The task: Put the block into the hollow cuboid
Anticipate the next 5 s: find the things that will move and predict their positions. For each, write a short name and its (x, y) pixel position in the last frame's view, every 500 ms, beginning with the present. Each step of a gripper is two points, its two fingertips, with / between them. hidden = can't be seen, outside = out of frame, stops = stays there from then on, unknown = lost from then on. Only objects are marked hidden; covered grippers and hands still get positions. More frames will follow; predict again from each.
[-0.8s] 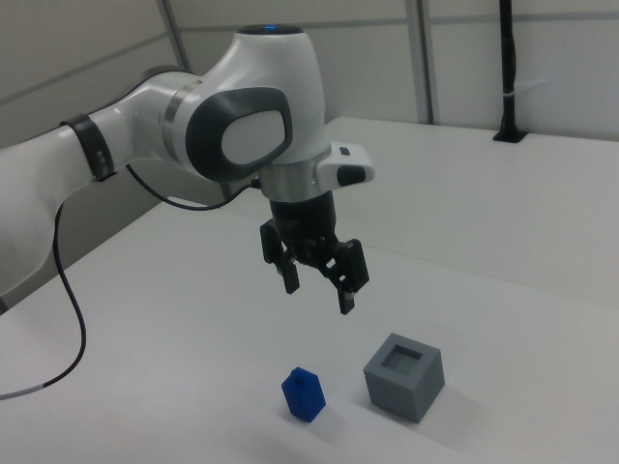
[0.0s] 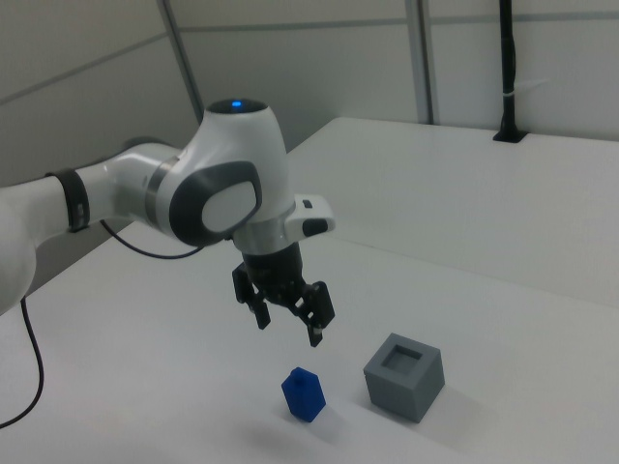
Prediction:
blue block with knob: (304, 394) (304, 394) (304, 394) (318, 374) (344, 337) (367, 319) (386, 332) (396, 343) stops
gripper: (317, 342)/(269, 327) (315, 369)/(269, 355) (321, 391)/(276, 378) (313, 395)/(283, 389) (331, 351)/(307, 344) (382, 319)/(357, 309) (400, 338)/(375, 327) (405, 344)/(381, 333) (407, 351)/(383, 340) (411, 352)/(379, 337) (418, 345)/(373, 325)

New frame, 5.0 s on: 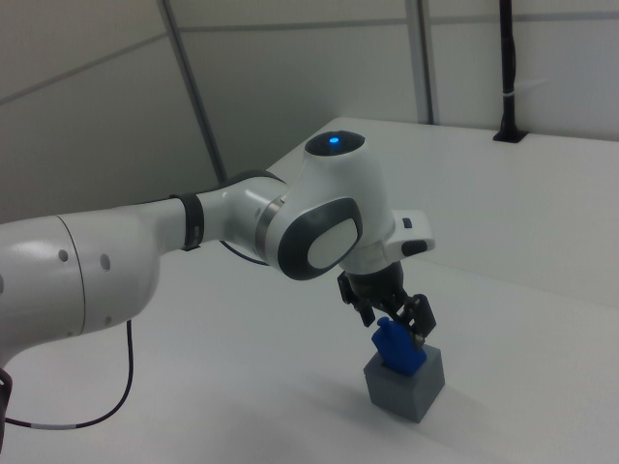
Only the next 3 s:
gripper: (418, 345)/(373, 325) (395, 316)/(349, 297) (366, 297)/(318, 279) (366, 297)/(318, 279) (368, 297)/(320, 278) (397, 313)/(346, 292) (405, 319)/(353, 297)

